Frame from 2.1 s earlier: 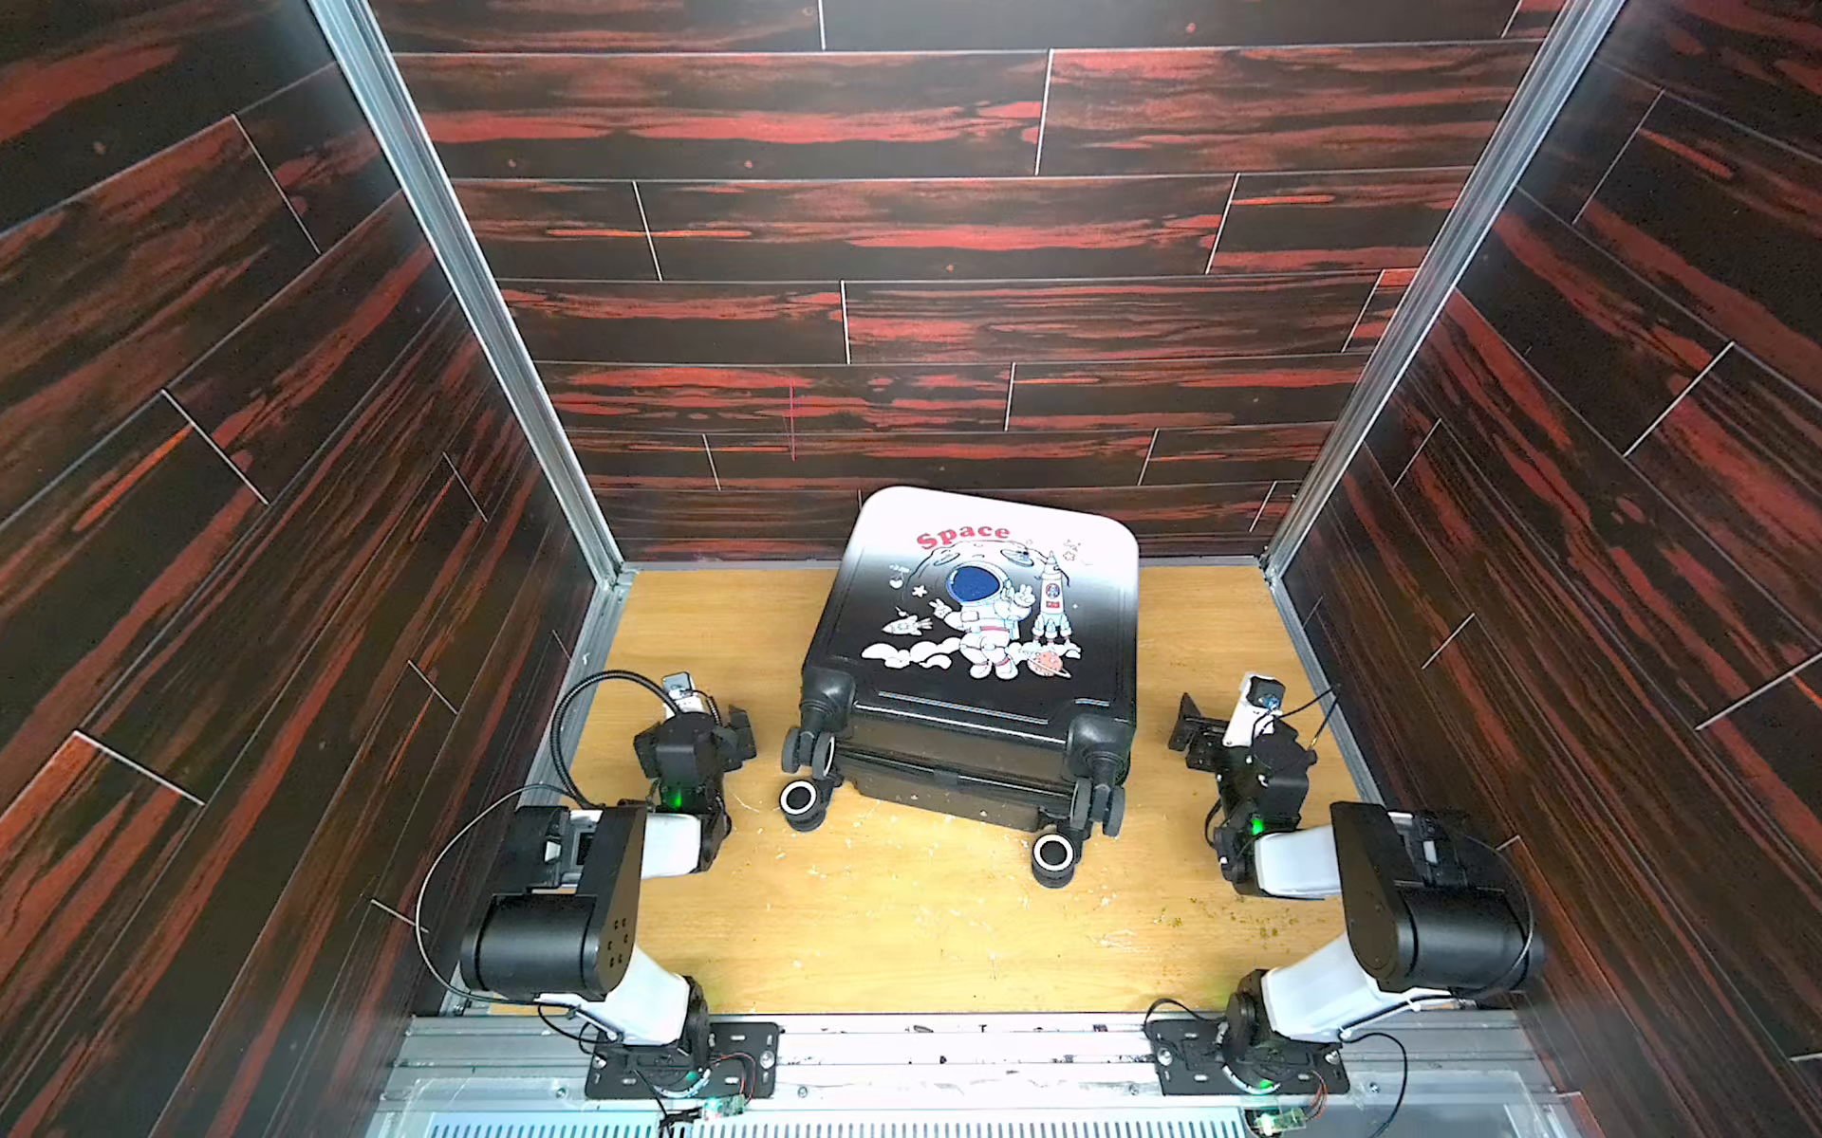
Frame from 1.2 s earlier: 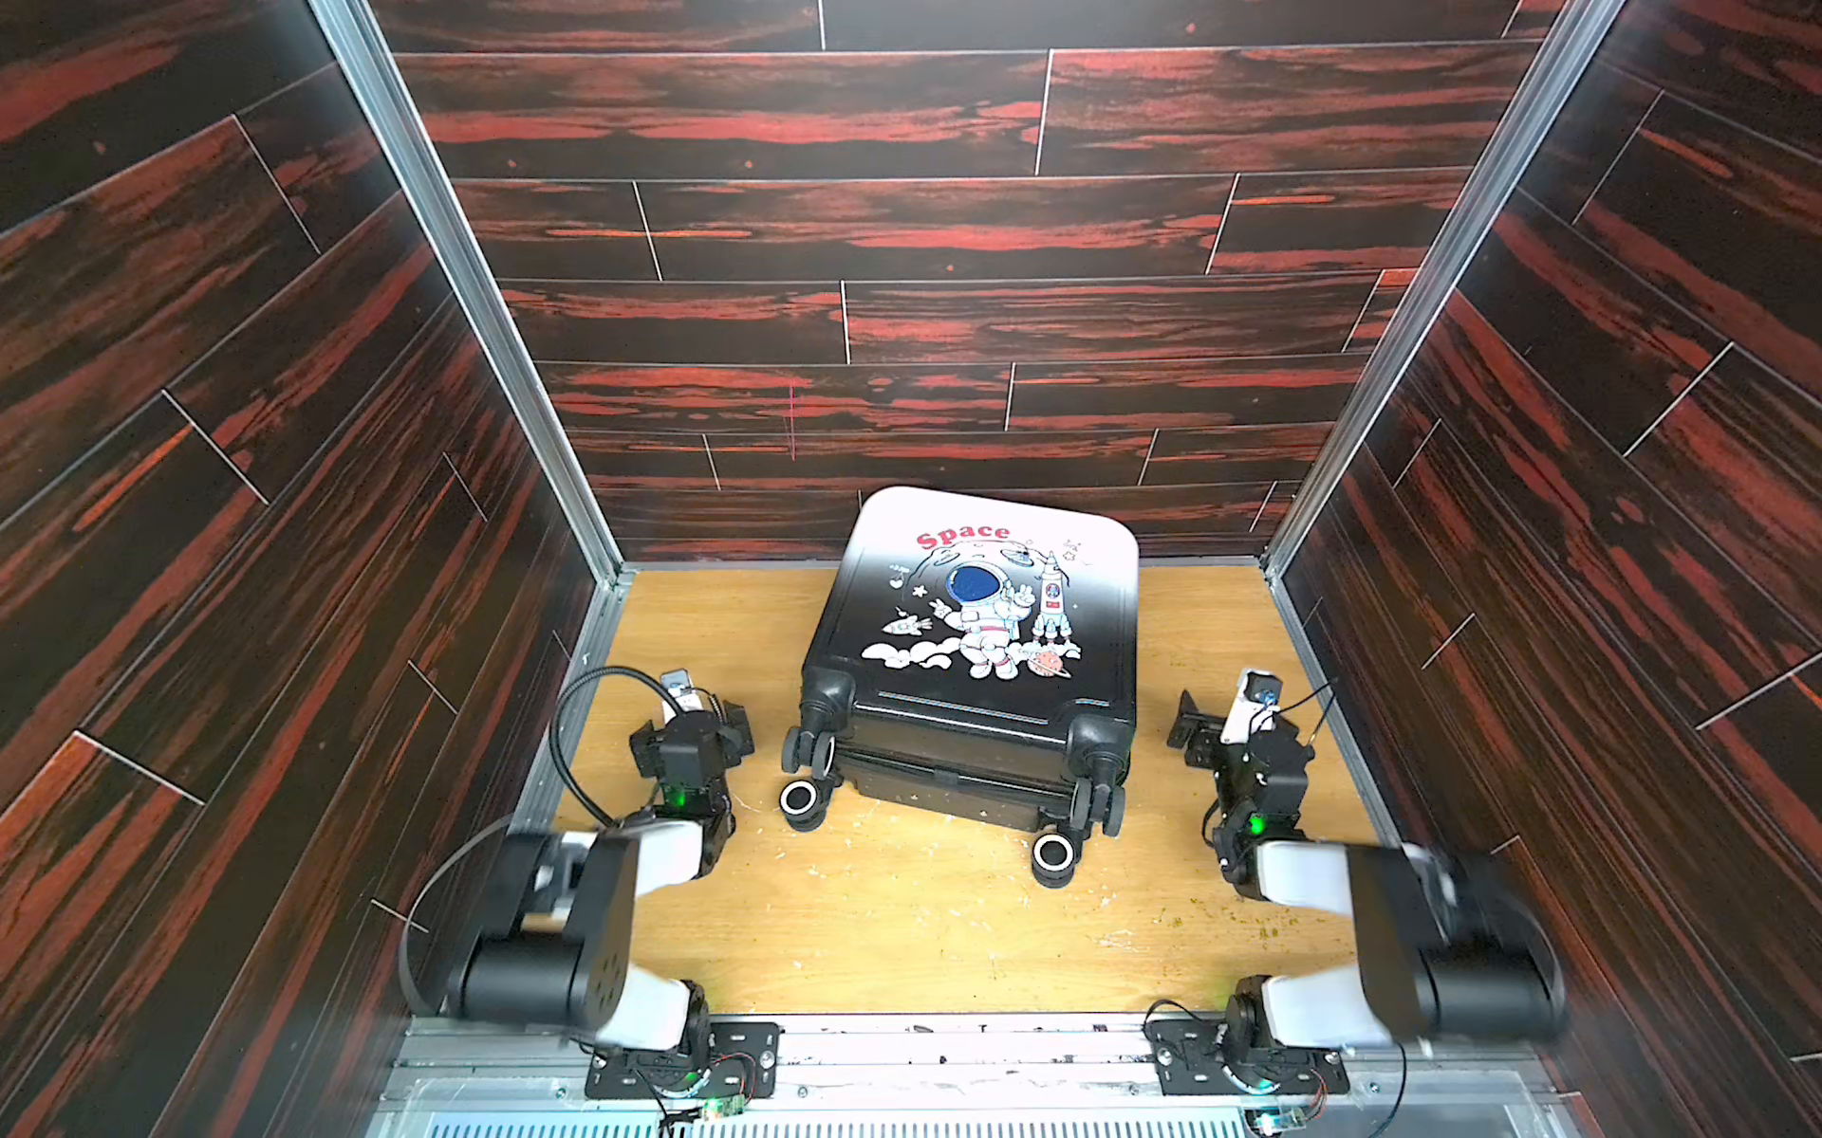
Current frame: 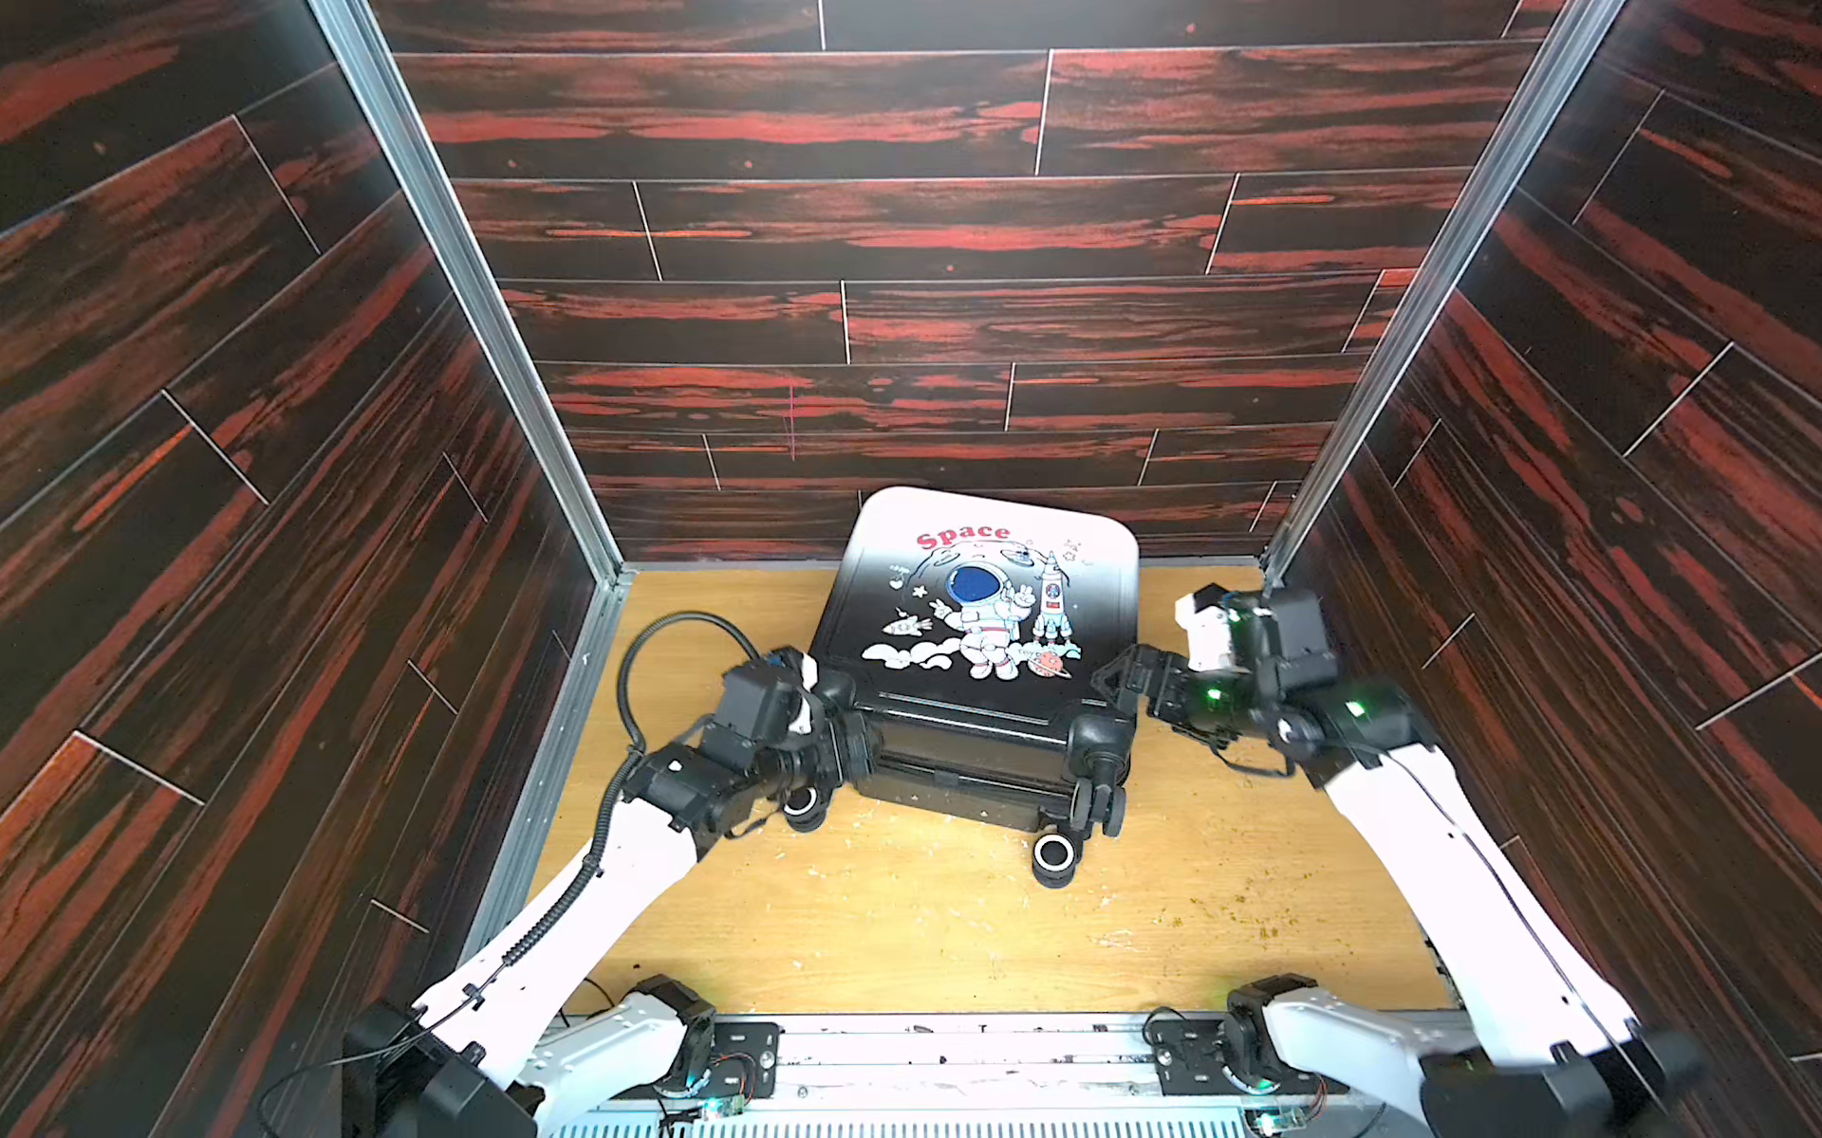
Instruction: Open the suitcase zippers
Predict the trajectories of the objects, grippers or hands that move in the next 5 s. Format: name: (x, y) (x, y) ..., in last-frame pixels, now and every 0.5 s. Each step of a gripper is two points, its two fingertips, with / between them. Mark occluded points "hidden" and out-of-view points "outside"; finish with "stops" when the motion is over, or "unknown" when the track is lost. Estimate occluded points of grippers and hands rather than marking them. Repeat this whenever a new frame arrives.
space-print suitcase: (971, 660) (971, 660) (981, 662) (1043, 670) (1167, 683) (1170, 683) (1176, 680) (1176, 680) (1176, 680) (1190, 674) (1190, 674)
left gripper: (865, 757)/(874, 725) (881, 783)/(880, 751) (864, 756)/(860, 713) (920, 794)/(918, 747) (1015, 895)/(1028, 850) (962, 804)/(989, 796) (997, 756)/(1011, 789) (1008, 748)/(1011, 765) (1011, 751)/(1014, 765) stops
right gripper: (1093, 680)/(1116, 660) (1098, 691)/(1117, 666) (1103, 688)/(1123, 666) (1121, 682)/(1141, 659) (1174, 686)/(1195, 659) (1260, 609)/(1294, 568) (1244, 578)/(1281, 552) (1201, 588)/(1237, 560) (1187, 615)/(1218, 592) (1177, 669)/(1197, 635) (1080, 755)/(1091, 719)

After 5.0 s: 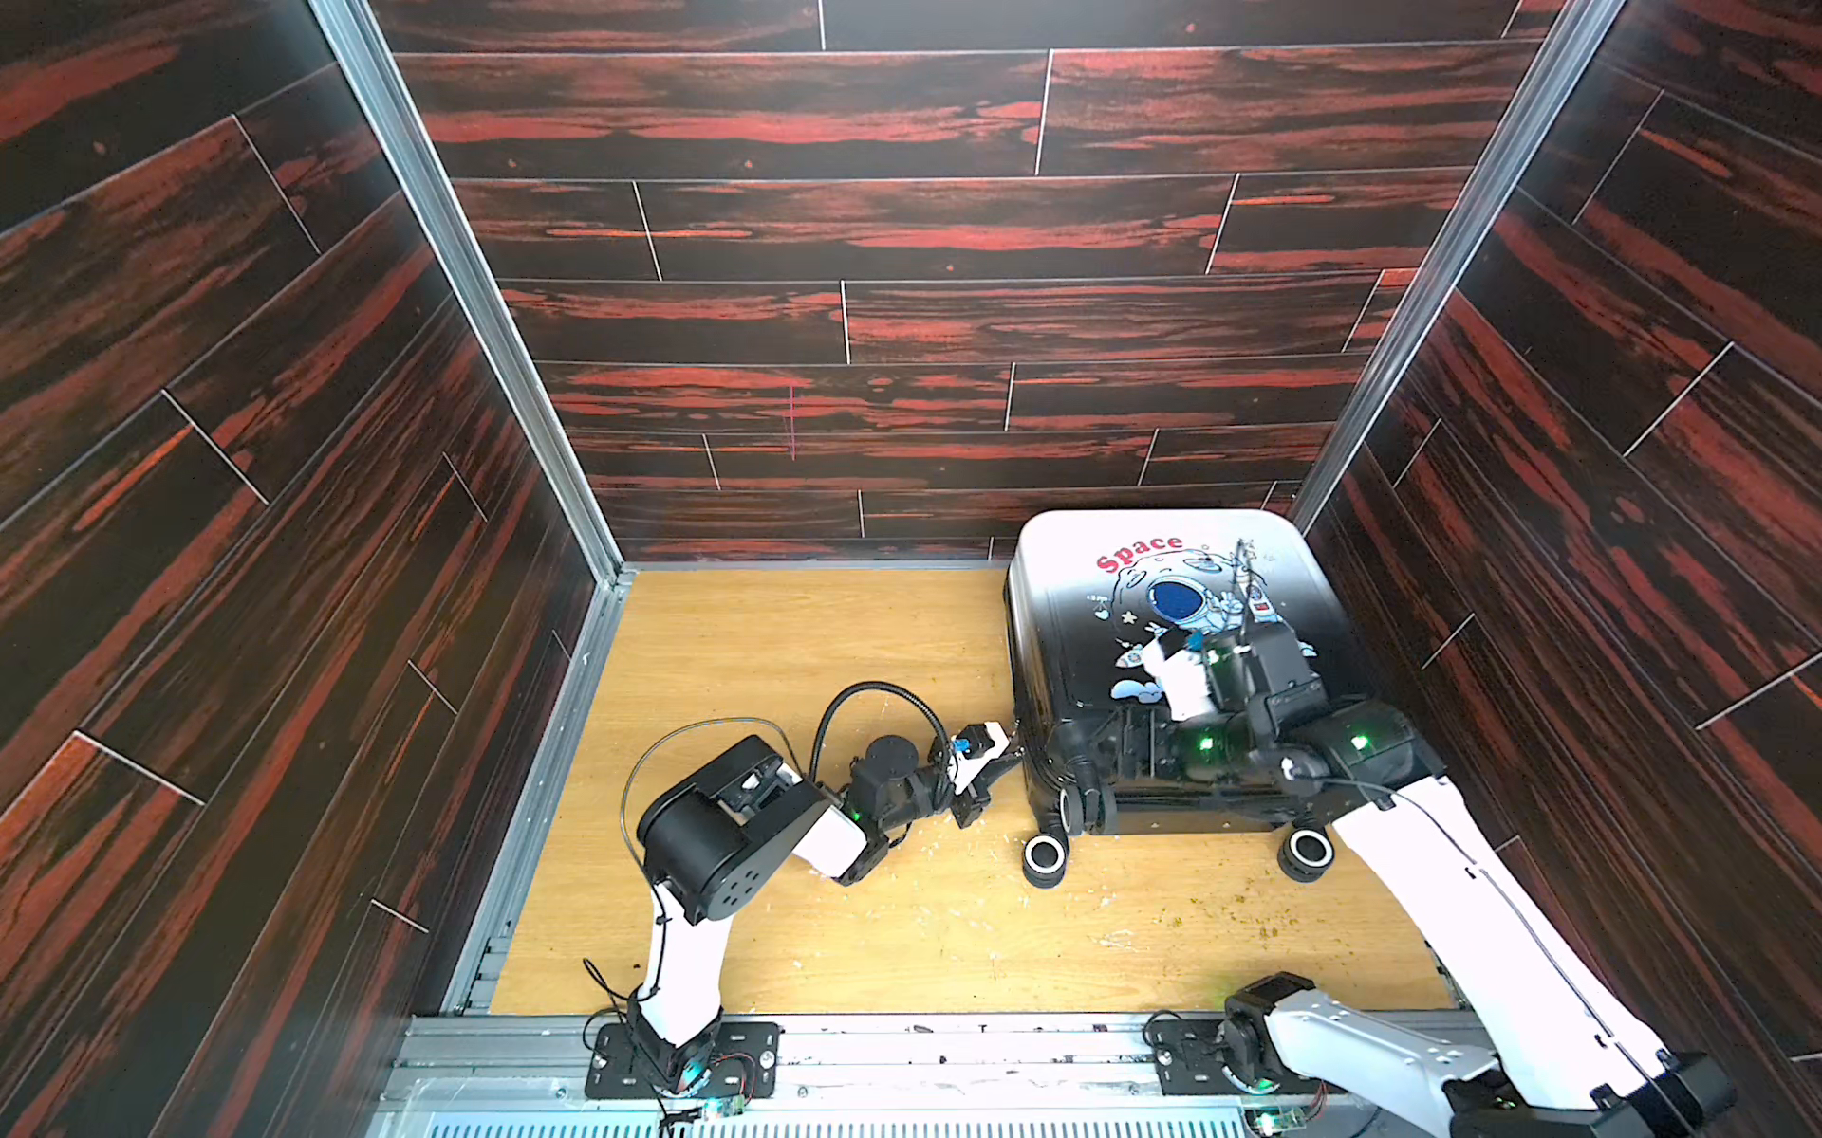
space-print suitcase: (1190, 674) (1190, 674) (1169, 658) (1114, 623) (1110, 620) (1110, 620) (1110, 620) (1115, 617) (1129, 608) (1141, 603) (1144, 603)
left gripper: (1022, 748)/(1025, 760) (1028, 794)/(1031, 808) (1036, 807)/(1039, 821) (1071, 858)/(1071, 881) (1007, 785)/(1036, 789) (1010, 752)/(1039, 747) (1019, 722)/(1044, 708) (1029, 697)/(1053, 675) (1041, 679)/(1069, 652) (1060, 672)/(1089, 643) (1067, 671)/(1096, 646)
right gripper: (1082, 754)/(1093, 717) (1056, 777)/(1065, 743) (1022, 737)/(1030, 705) (985, 700)/(999, 674) (1027, 702)/(1034, 666) (1061, 730)/(1075, 700) (1094, 760)/(1117, 738) (1106, 779)/(1136, 762) (1078, 777)/(1111, 760) (1039, 764)/(1078, 752) (1031, 736)/(1060, 722)

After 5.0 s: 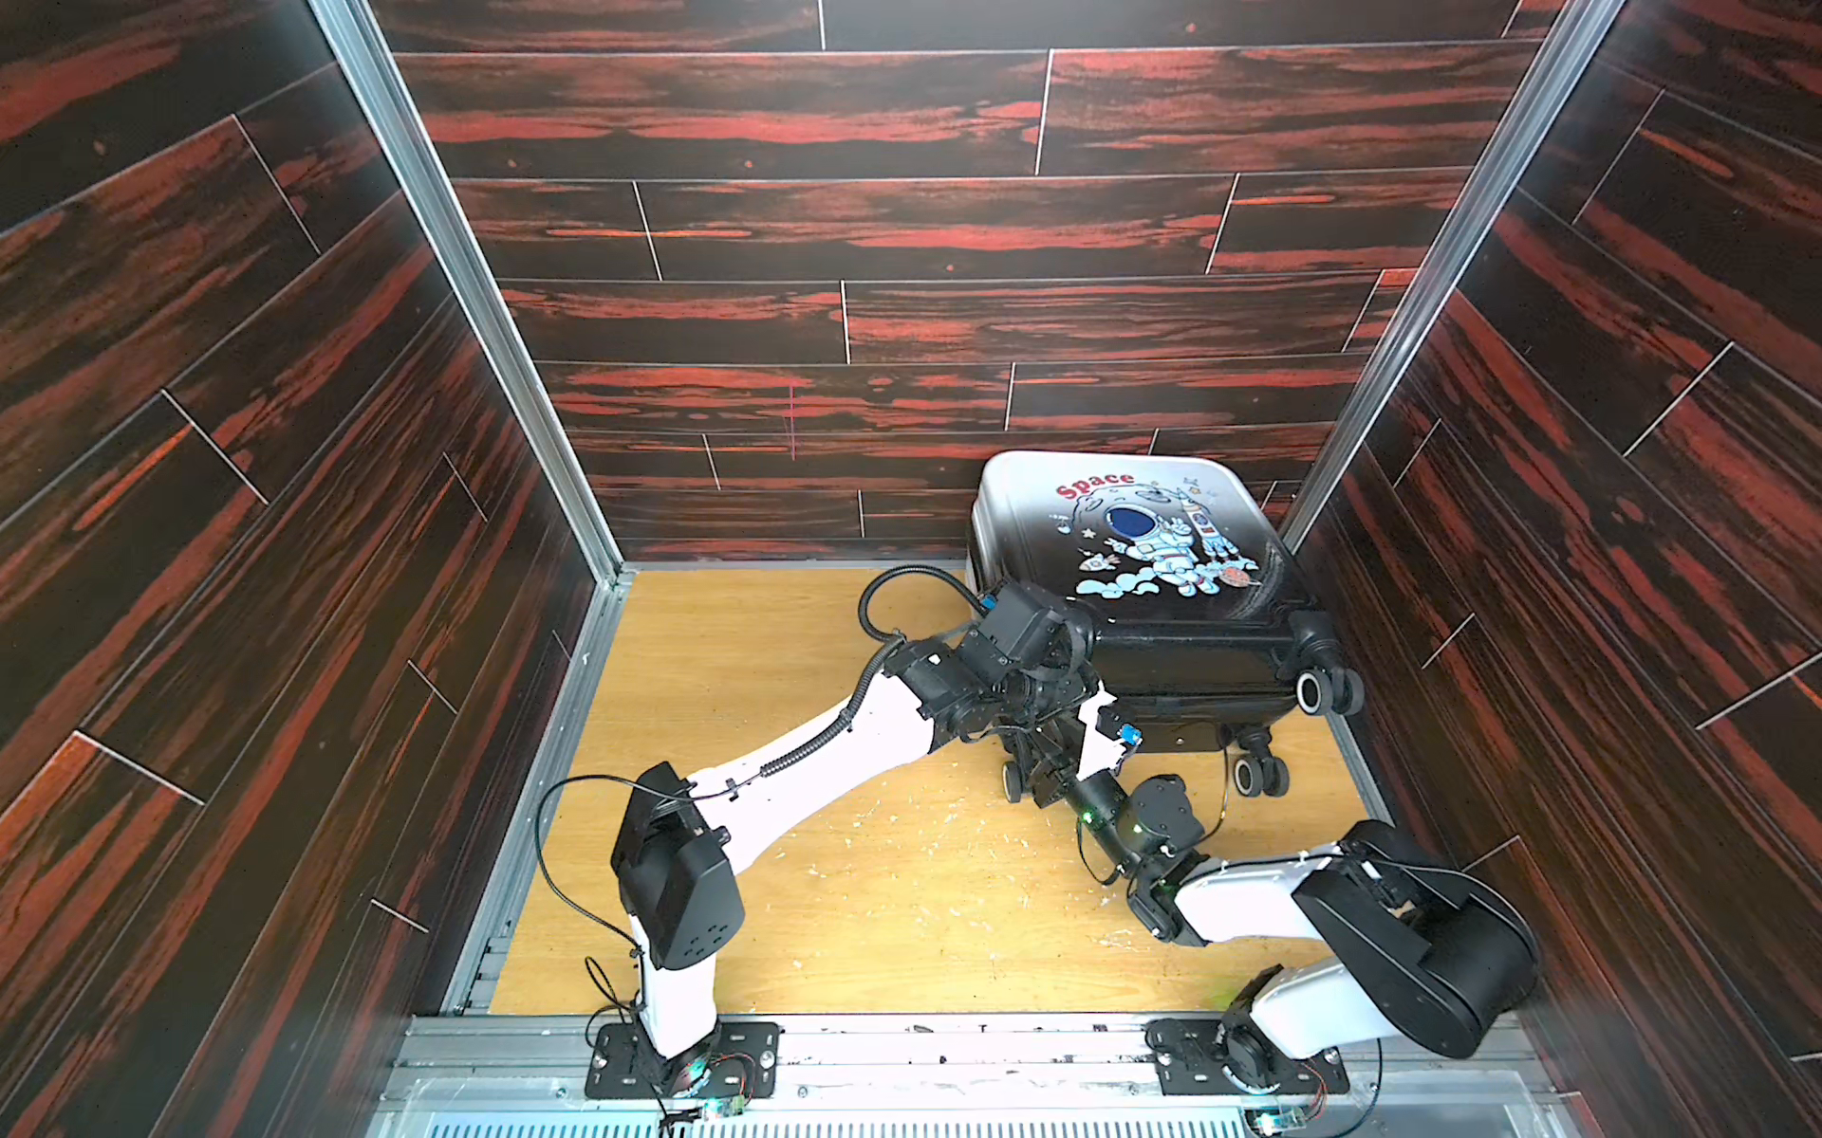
space-print suitcase: (1144, 603) (1144, 603) (1142, 601) (1144, 600) (1146, 602) (1148, 602) (1149, 601) (1145, 604) (1121, 620) (1079, 630) (1025, 631)
left gripper: (1068, 671)/(1096, 646) (1068, 671)/(1096, 646) (1063, 671)/(1092, 646) (1064, 671)/(1092, 646) (1076, 678)/(1104, 652) (1080, 681)/(1109, 655) (1083, 682)/(1111, 656) (1075, 687)/(1103, 661) (1027, 705)/(1053, 679) (967, 713)/(993, 688) (899, 713)/(925, 687)
right gripper: (1031, 734)/(1059, 720) (1042, 737)/(1065, 720) (1020, 739)/(1040, 726) (1006, 742)/(1026, 733) (1022, 758)/(1044, 743) (1031, 753)/(1055, 738) (1037, 747)/(1057, 734) (1045, 743)/(1061, 732) (1058, 745)/(1072, 738) (1088, 744)/(1103, 739) (1130, 747)/(1144, 741)

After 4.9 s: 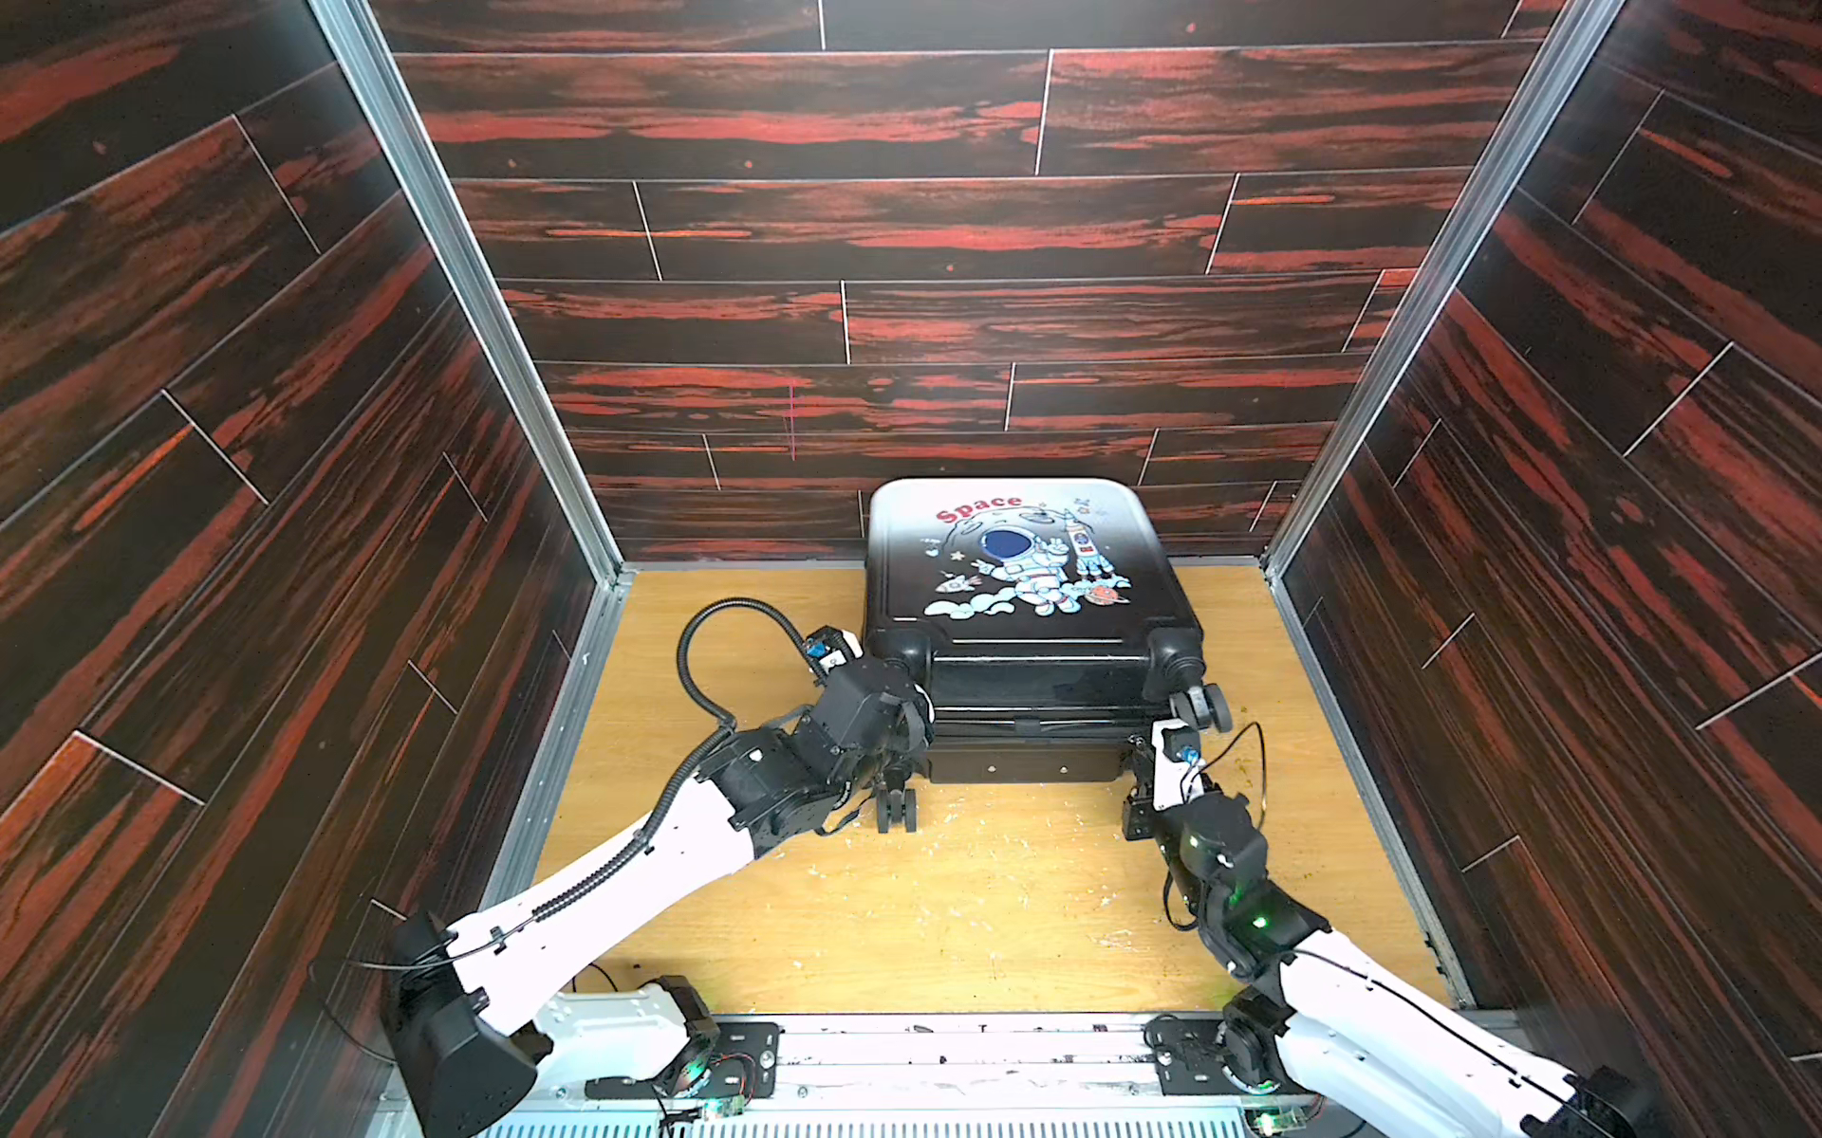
space-print suitcase: (1028, 632) (1016, 629) (979, 634) (931, 646) (912, 651) (899, 654) (897, 654) (885, 660) (871, 666) stops
left gripper: (902, 717)/(928, 691) (885, 697)/(911, 671) (831, 694)/(860, 671) (791, 657)/(820, 634) (888, 720)/(912, 694) (1009, 776)/(1028, 745) (1014, 774)/(1036, 745) (994, 785)/(1016, 757) (971, 805)/(996, 777) (942, 814)/(968, 785) (931, 808)/(959, 780)
right gripper: (1130, 748)/(1144, 743) (1130, 740)/(1144, 734) (1136, 745)/(1150, 740) (1076, 794)/(1090, 782) (1033, 823)/(1047, 811) (1018, 829)/(1033, 817) (1016, 831)/(1031, 819) (999, 831)/(1014, 819) (1025, 780)/(1039, 774) (996, 794)/(1019, 765) (974, 856)/(985, 825)

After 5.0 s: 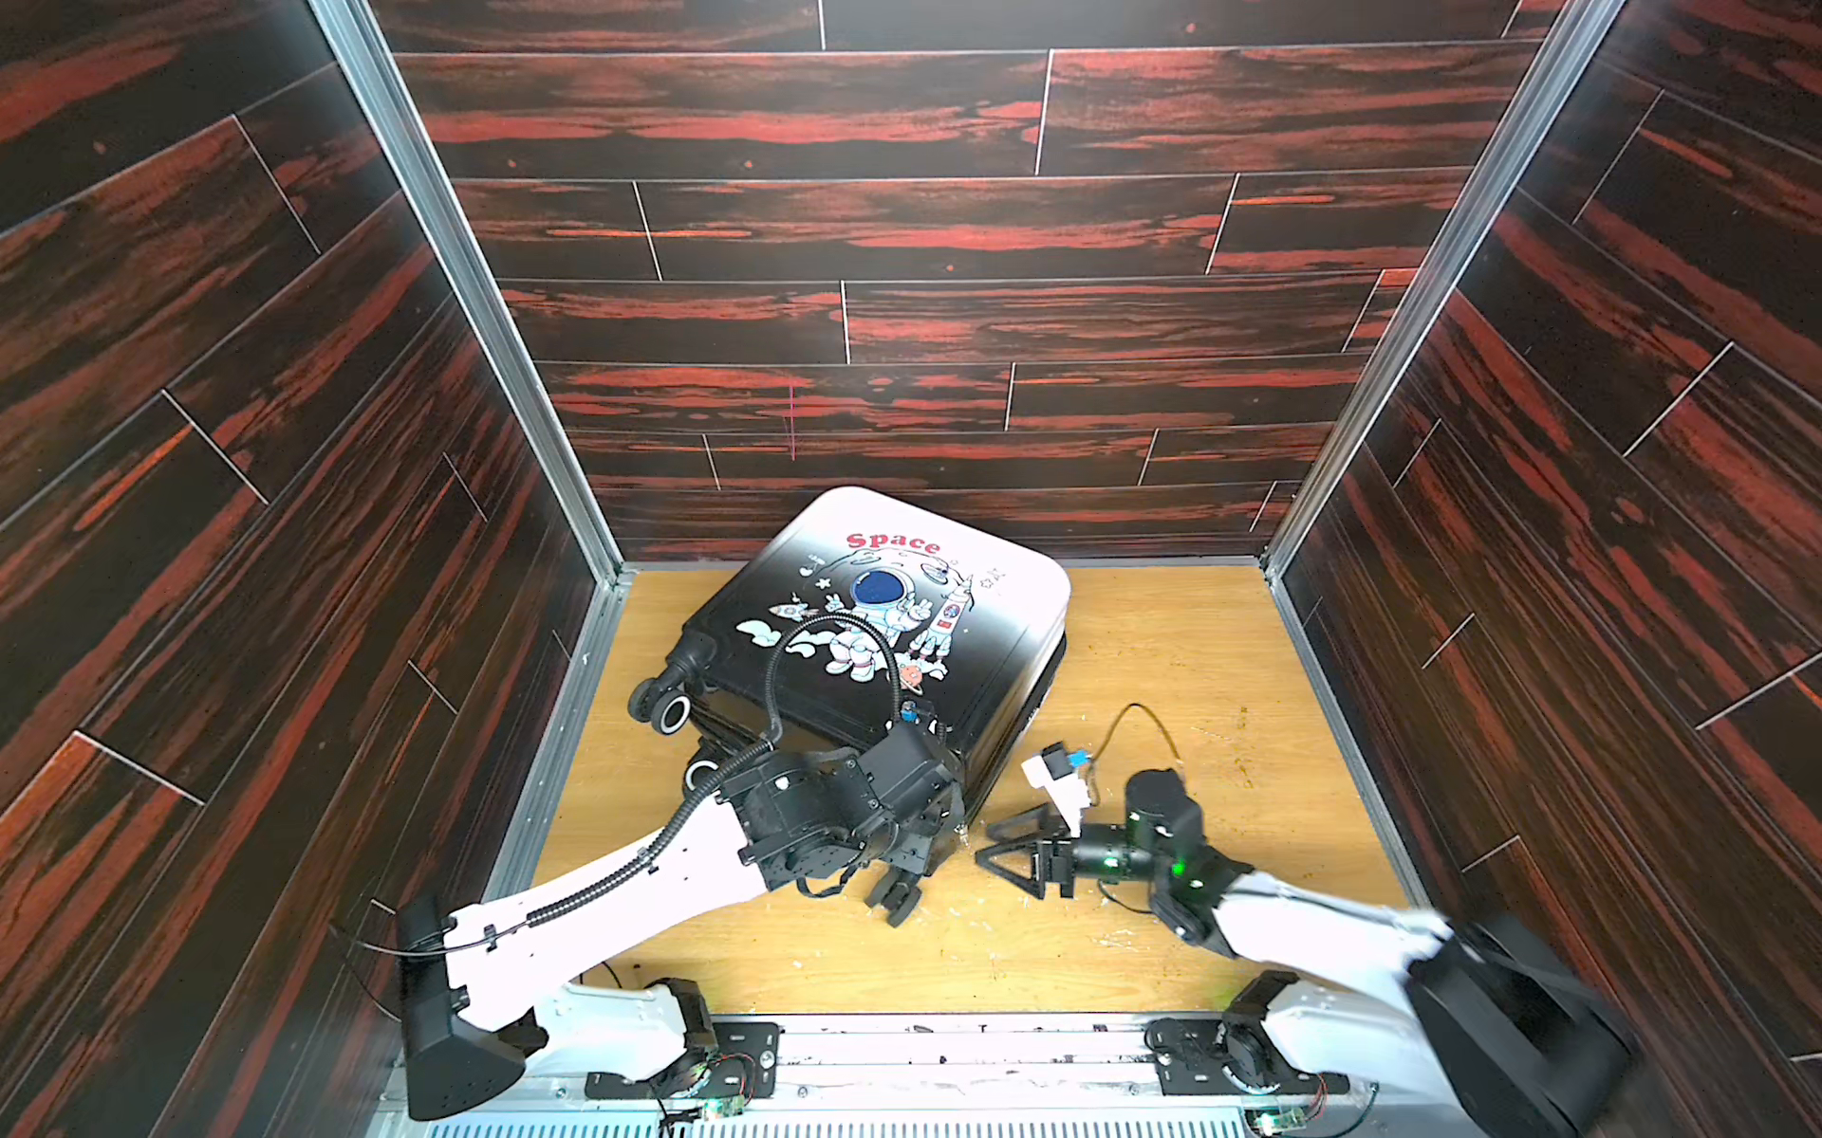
space-print suitcase: (865, 669) (860, 669) (851, 666) (845, 666) (832, 672) (819, 680) (825, 682) (844, 681) (900, 667) (924, 629) (904, 603)
left gripper: (931, 808)/(959, 780) (925, 805)/(951, 777) (920, 799)/(945, 771) (917, 797)/(943, 769) (904, 807)/(929, 779) (879, 826)/(904, 798) (867, 831)/(893, 803) (866, 827)/(892, 798) (868, 789)/(893, 760) (833, 730)/(860, 699) (806, 743)/(834, 721)
right gripper: (974, 856)/(985, 825) (942, 865)/(951, 836) (934, 848)/(939, 836) (934, 840)/(939, 828) (944, 834)/(950, 823) (959, 805)/(965, 796) (1000, 764)/(1006, 755) (1059, 718)/(1064, 710) (1103, 728)/(1111, 721) (1063, 798)/(1074, 789) (1048, 792)/(1059, 783)

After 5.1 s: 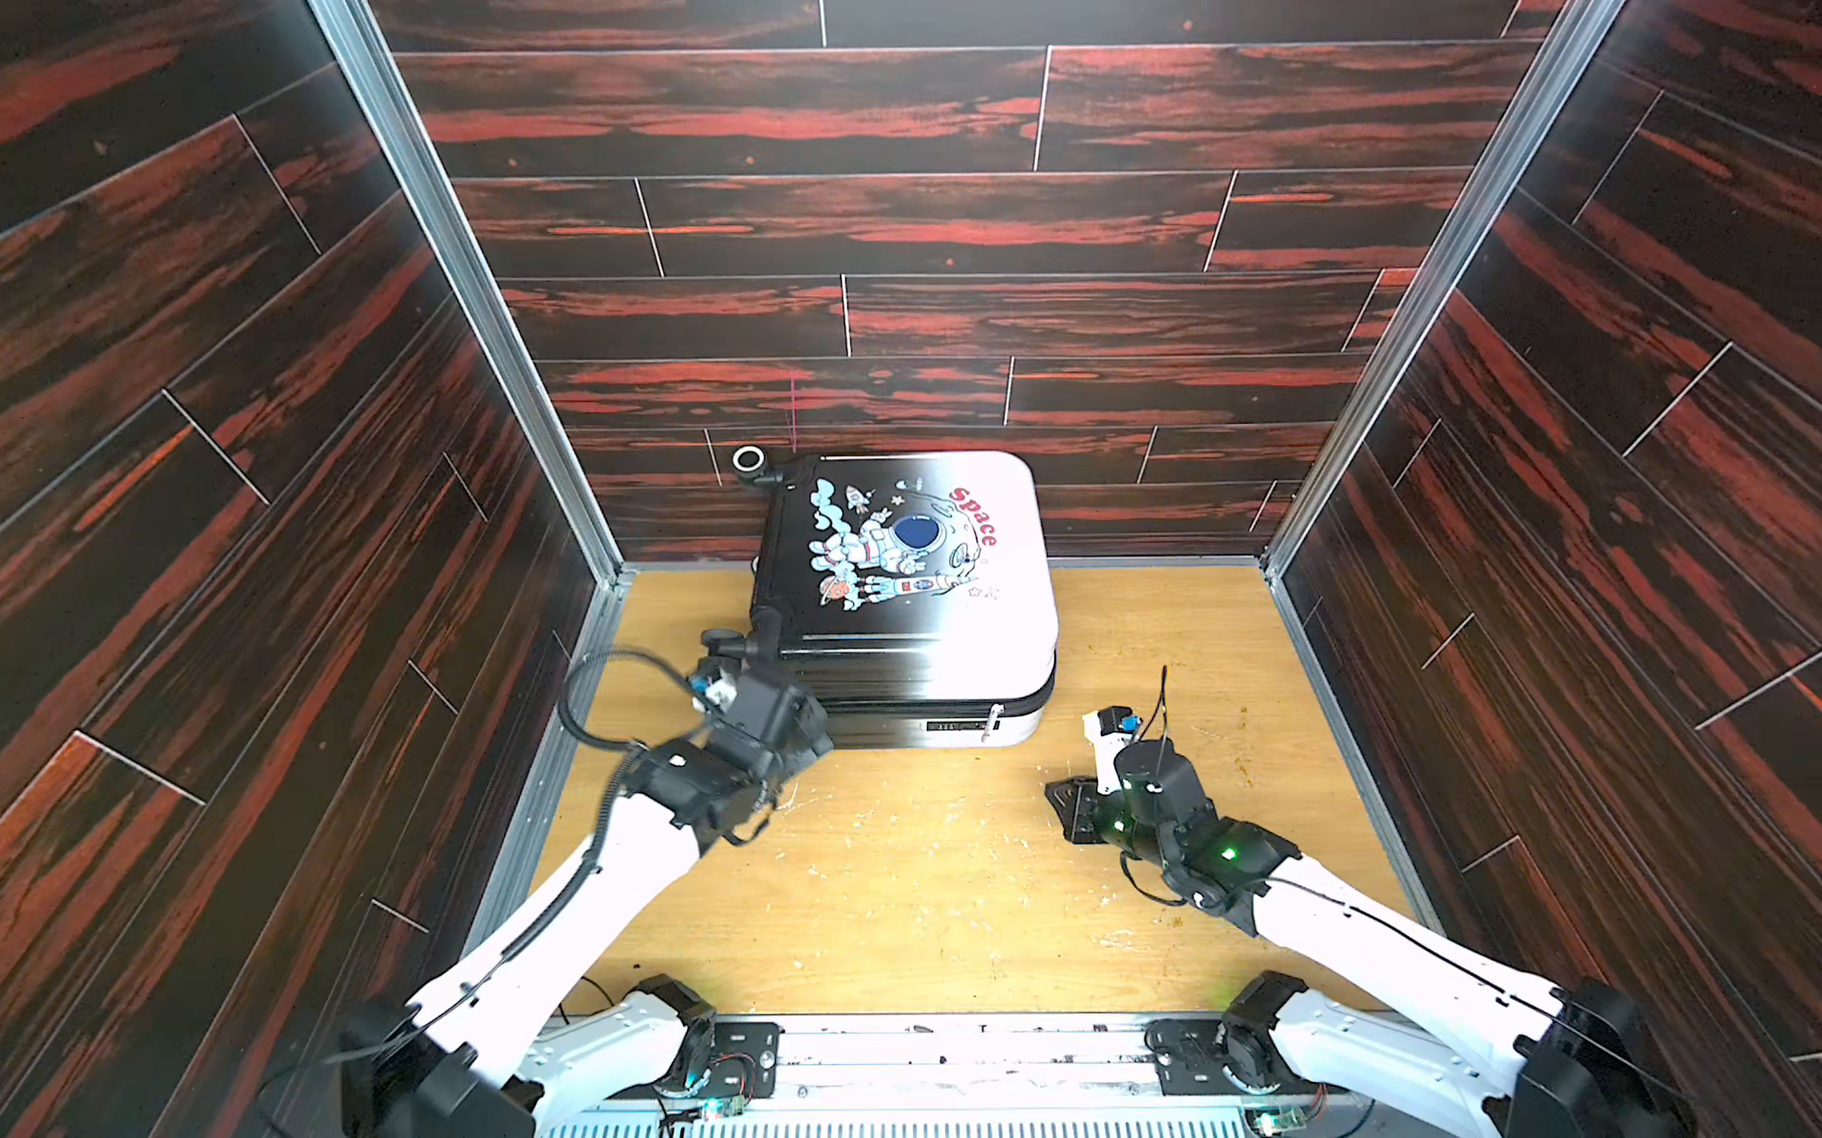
left gripper: (800, 745)/(828, 725) (846, 711)/(868, 694) (840, 706)/(863, 688) (838, 703)/(860, 686) (845, 703)/(868, 686) (846, 703)/(868, 686) (845, 702)/(868, 685) (842, 700)/(865, 683) (840, 700)/(863, 683) (825, 706)/(848, 688) (778, 706)/(803, 688)
right gripper: (1045, 791)/(1056, 782) (1051, 777)/(1065, 768) (1051, 777)/(1065, 768) (1050, 778)/(1064, 770) (1048, 782)/(1062, 774) (998, 752)/(1020, 743) (983, 727)/(999, 716) (987, 711)/(998, 700) (983, 711)/(995, 700) (992, 718)/(1004, 710) (1027, 724)/(1041, 715)

